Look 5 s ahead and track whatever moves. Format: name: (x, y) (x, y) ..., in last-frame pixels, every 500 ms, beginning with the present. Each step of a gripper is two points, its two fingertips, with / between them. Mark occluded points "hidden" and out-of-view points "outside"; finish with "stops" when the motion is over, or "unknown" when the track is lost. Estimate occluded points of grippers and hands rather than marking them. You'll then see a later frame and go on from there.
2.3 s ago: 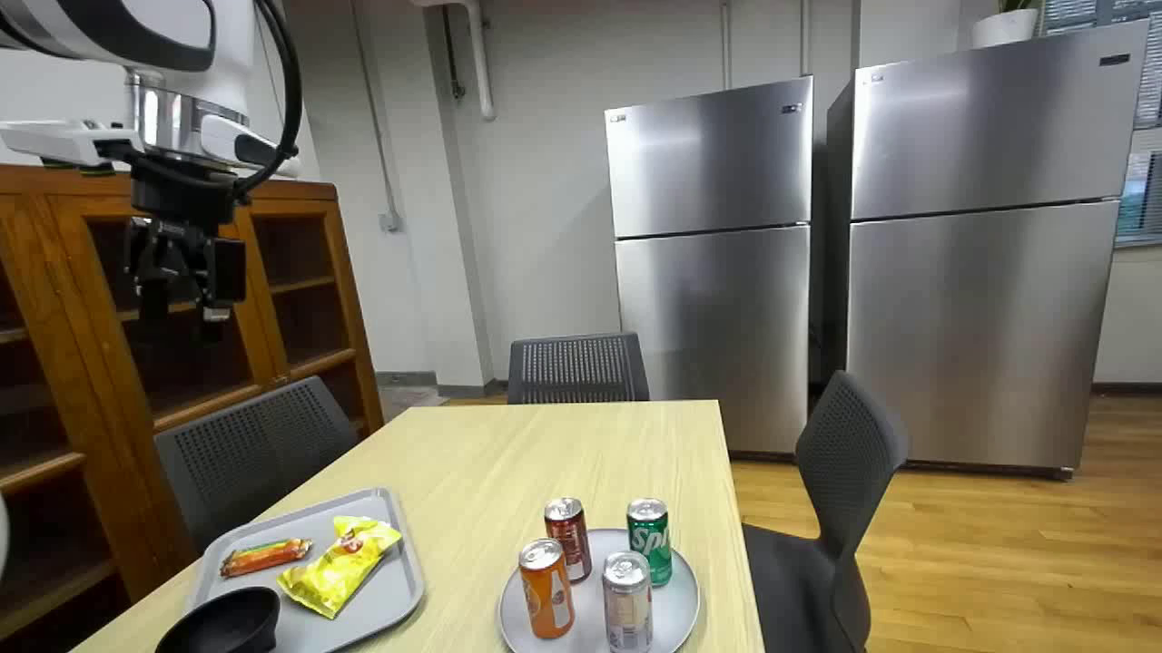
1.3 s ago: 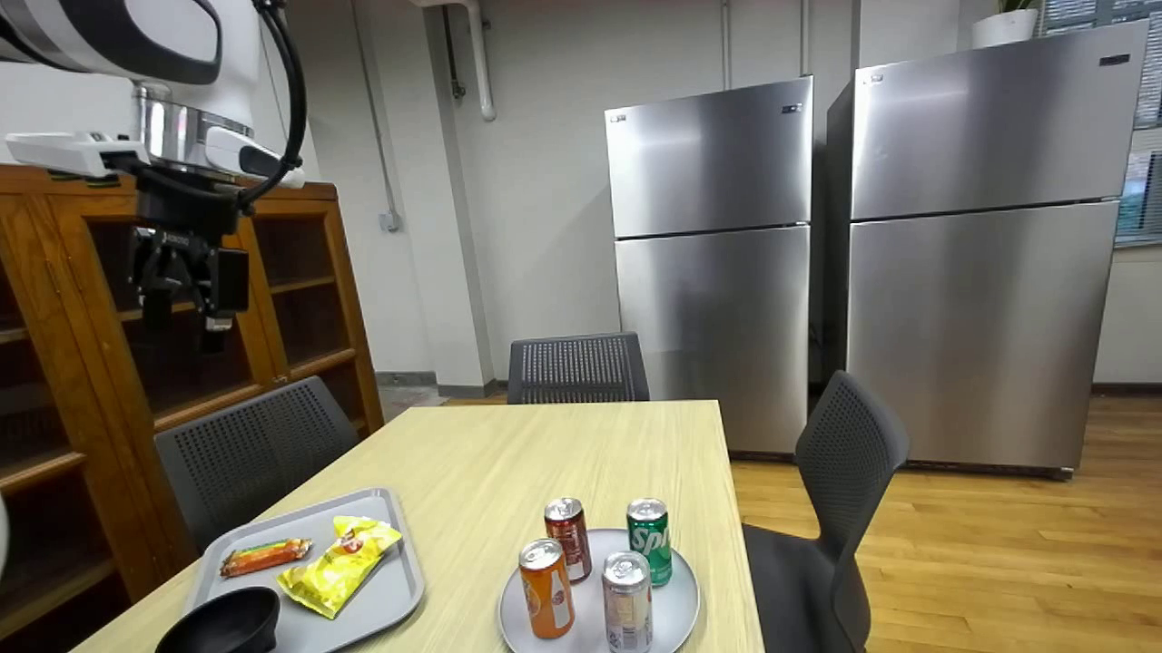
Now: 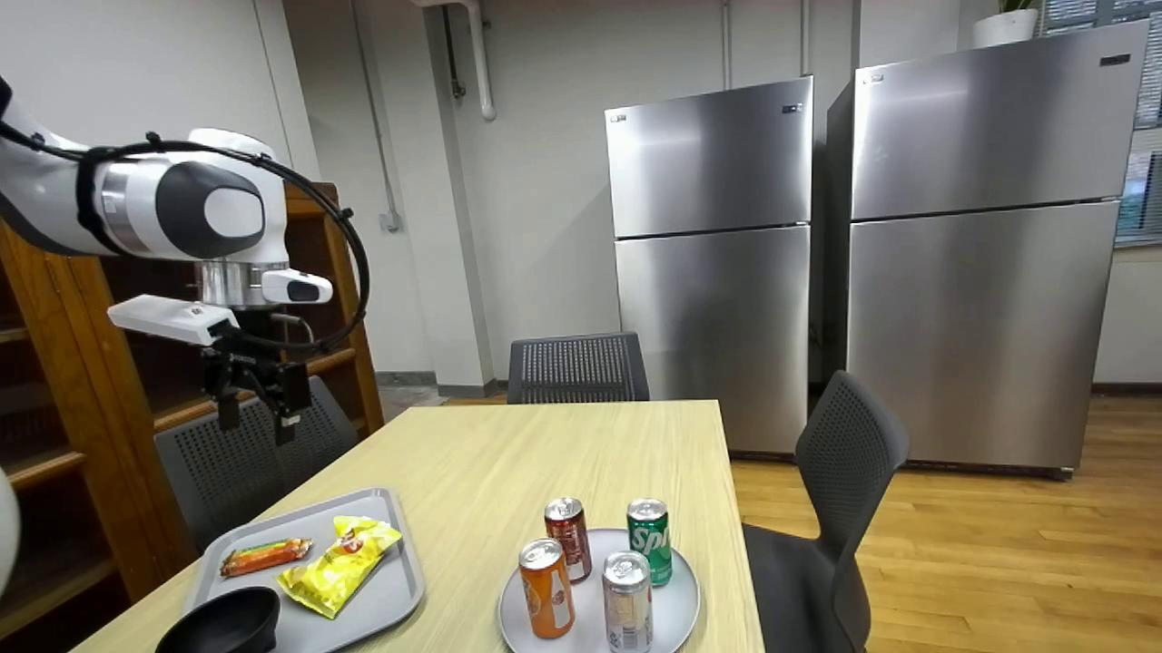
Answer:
yellow chip bag: (340, 564) (340, 564) (340, 564) (340, 564) (340, 565) (340, 566) (338, 565) (336, 564) (336, 560) (361, 528) (389, 509)
gripper: (289, 440)/(234, 429) (308, 476)/(253, 467) (322, 499)/(268, 492) (341, 518)/(289, 511) (354, 534)/(304, 527) (357, 541)/(307, 534) (348, 544)/(321, 541) (338, 542)/(338, 542) (339, 538)/(339, 538) (362, 503)/(362, 503) (399, 479)/(399, 479)

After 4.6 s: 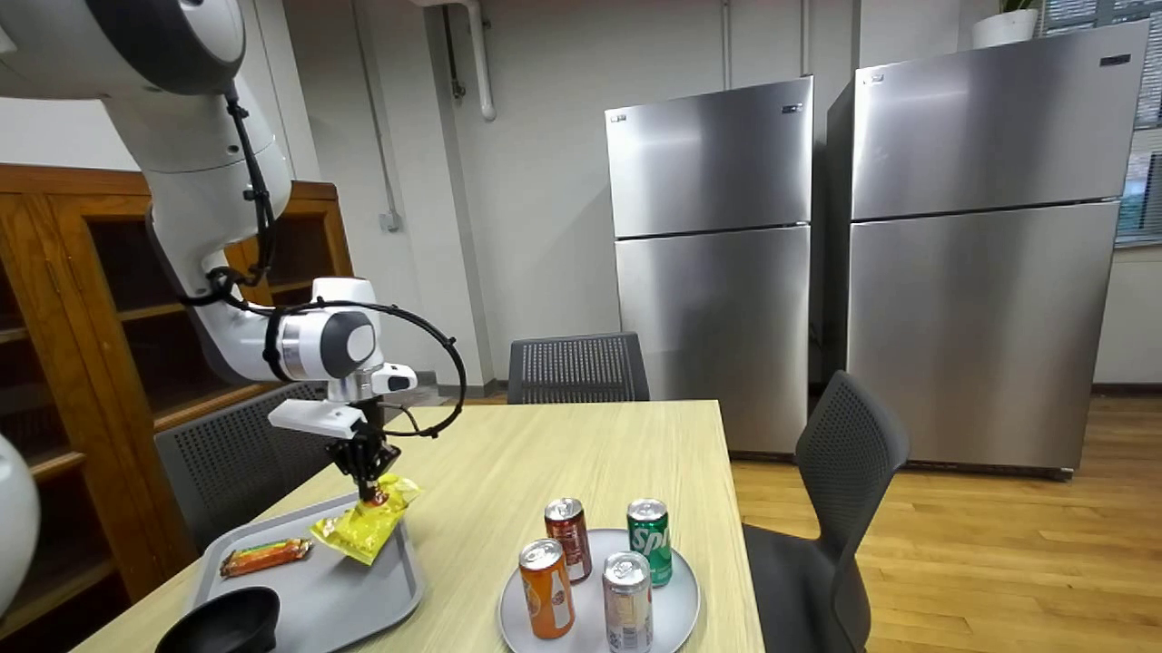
yellow chip bag: (367, 521) (394, 506) (421, 492) (425, 497) (432, 521) (437, 516) (443, 516) stops
gripper: (370, 497)/(370, 497) (405, 476)/(405, 476) (425, 471)/(425, 471) (426, 477)/(426, 477) (436, 500)/(436, 500) (440, 494)/(440, 494) (446, 496)/(433, 488) (440, 469)/(410, 456) (409, 441)/(374, 431) (403, 440)/(367, 431) (388, 445)/(353, 435)

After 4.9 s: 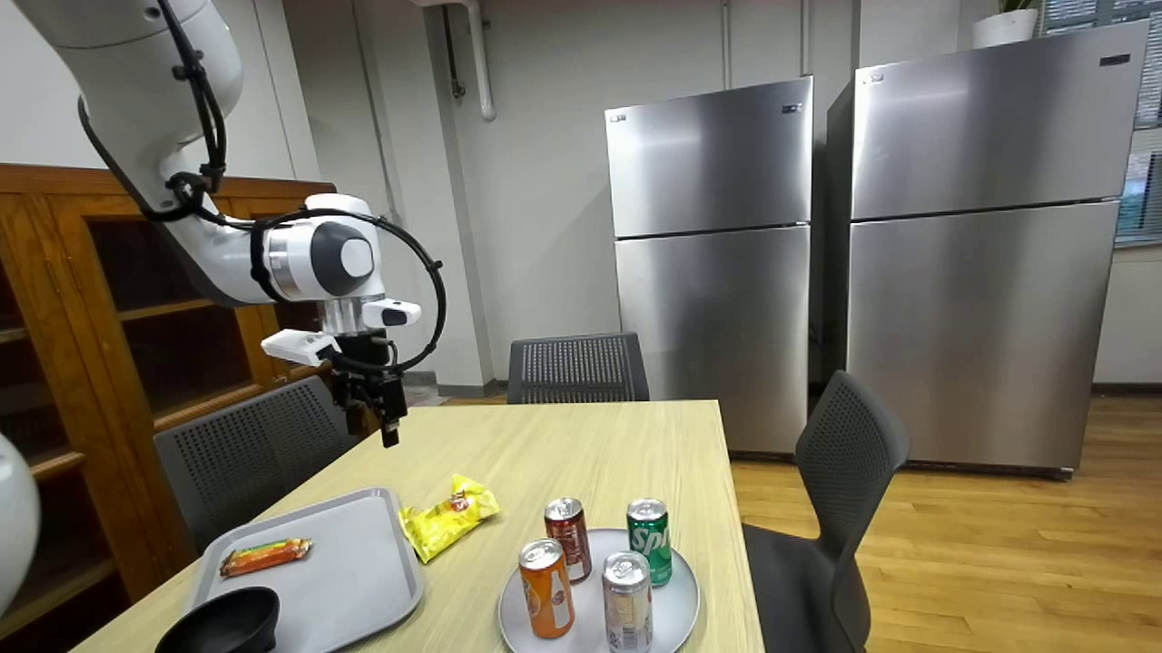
orange wrapped snack bar: (265, 557) (265, 557) (265, 557) (265, 557) (265, 557) (265, 557) (265, 557) (266, 556) (274, 545) (293, 528) (351, 492)
gripper: (394, 443)/(359, 433) (346, 458)/(313, 447) (308, 472)/(281, 460) (289, 500)/(267, 486) (274, 525)/(258, 509) (265, 542)/(256, 524) (268, 556)/(260, 536) (274, 559)/(268, 542) (275, 558)/(271, 548) (299, 528)/(295, 519) (364, 492)/(360, 484)

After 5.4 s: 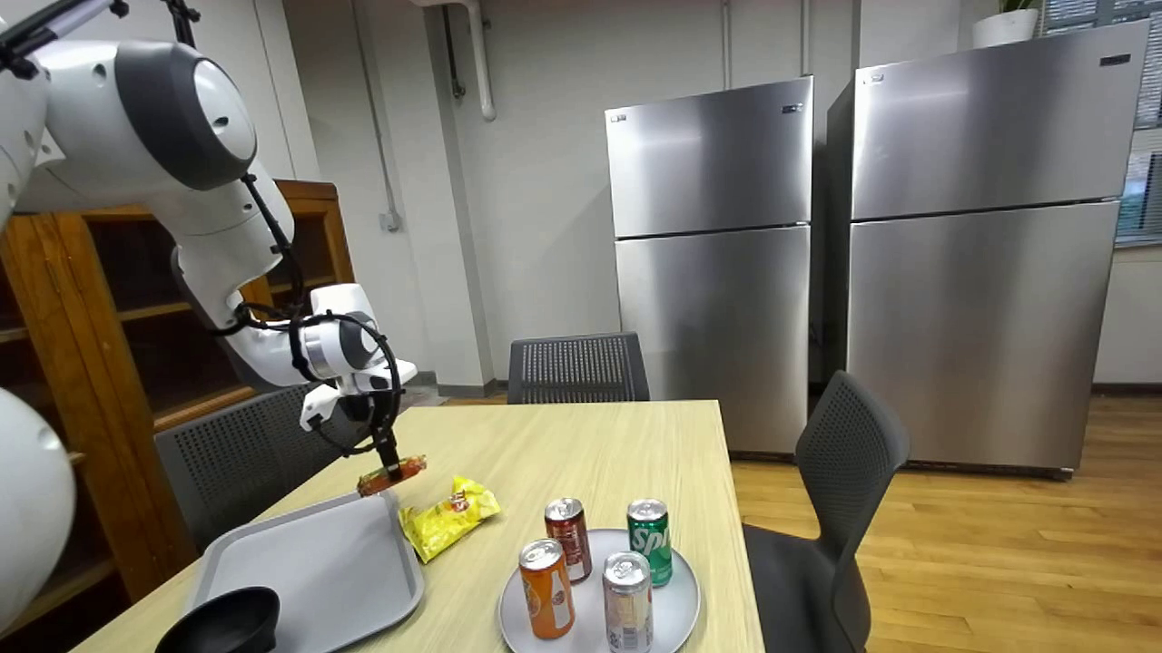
orange wrapped snack bar: (392, 475) (409, 472) (416, 477) (421, 484) stops
gripper: (399, 477)/(395, 469) (417, 473)/(413, 464) (431, 481)/(429, 472) (432, 483)/(429, 469) (423, 468)/(419, 448) (396, 451)/(386, 434) (378, 453)/(361, 438) (346, 468)/(325, 455) (310, 482)/(288, 468) (262, 514)/(239, 500) (234, 554)/(210, 541)

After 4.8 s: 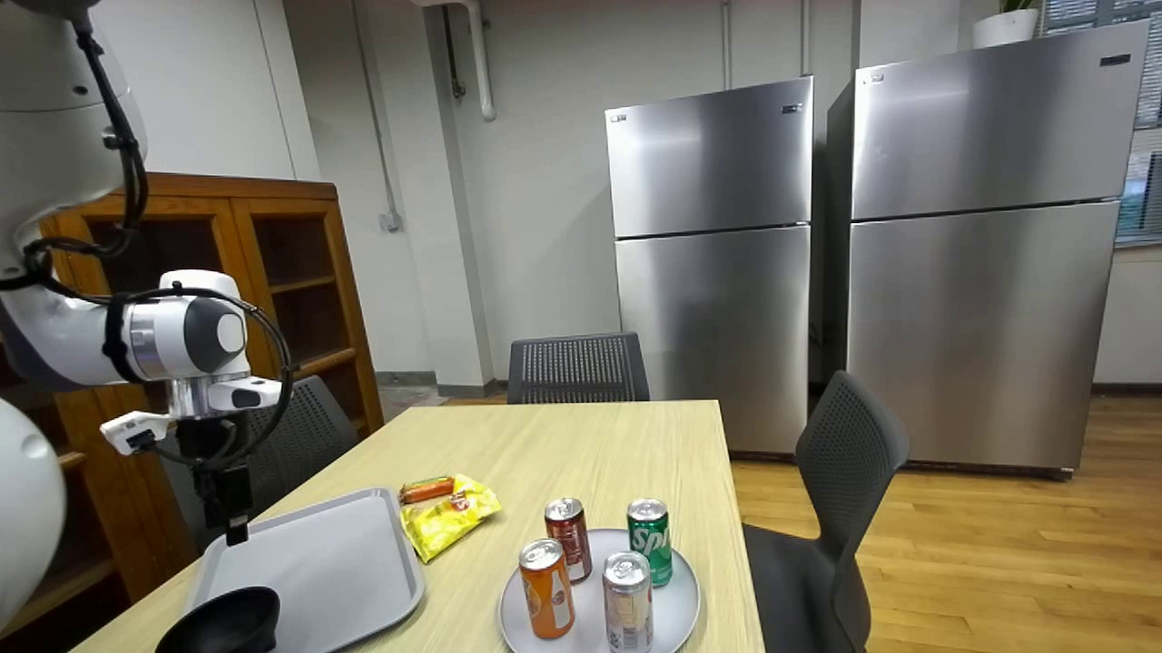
black bowl: (220, 633) (220, 633) (220, 633) (220, 633) (220, 633) (220, 633) (220, 632) (222, 631) (228, 628) (252, 611) (300, 577)
gripper: (243, 538)/(219, 524) (222, 578)/(194, 566) (223, 582)/(195, 570) (208, 602)/(189, 584) (209, 626)/(197, 602) (216, 630)/(200, 609) (215, 632)/(199, 612) (222, 629)/(216, 622) (225, 619)/(224, 617) (251, 607)/(250, 606) (301, 568)/(300, 567)

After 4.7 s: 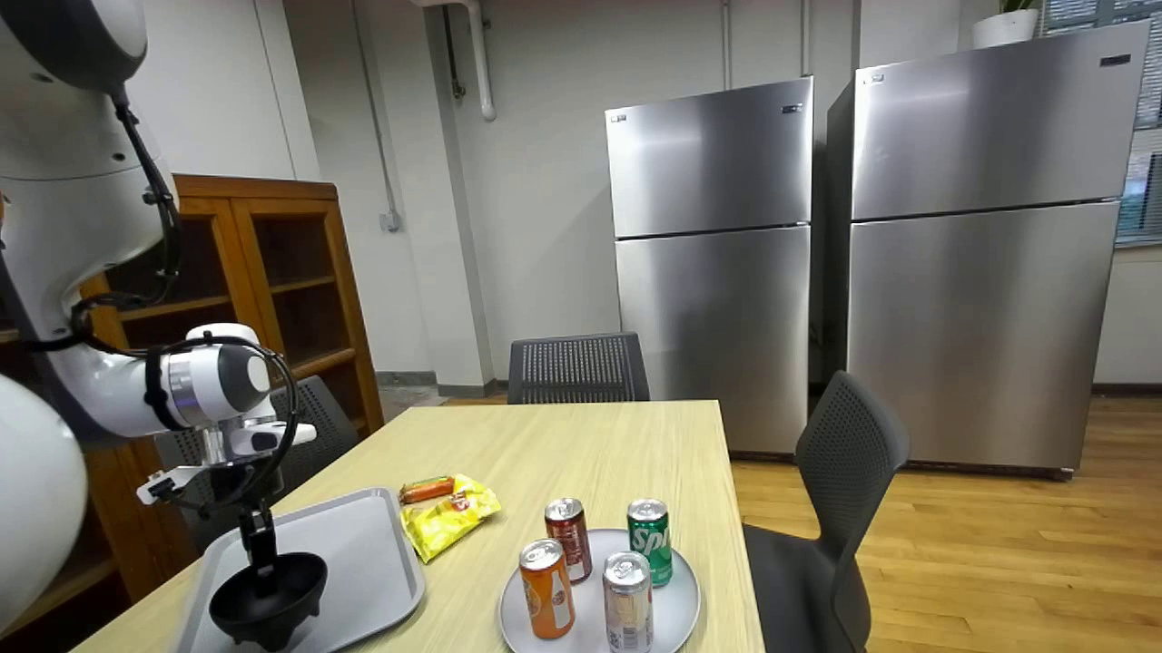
black bowl: (269, 599) (327, 558) (374, 543) (420, 531) (449, 514) (473, 513) (494, 516) (501, 518) stops
gripper: (271, 590)/(270, 589) (327, 550)/(326, 549) (372, 531)/(372, 530) (420, 522)/(419, 521) (444, 506)/(442, 505) (465, 507)/(463, 506) (491, 512)/(489, 511) (501, 510)/(496, 508) (502, 501)/(485, 495) (495, 475)/(470, 470) (496, 471)/(465, 469)

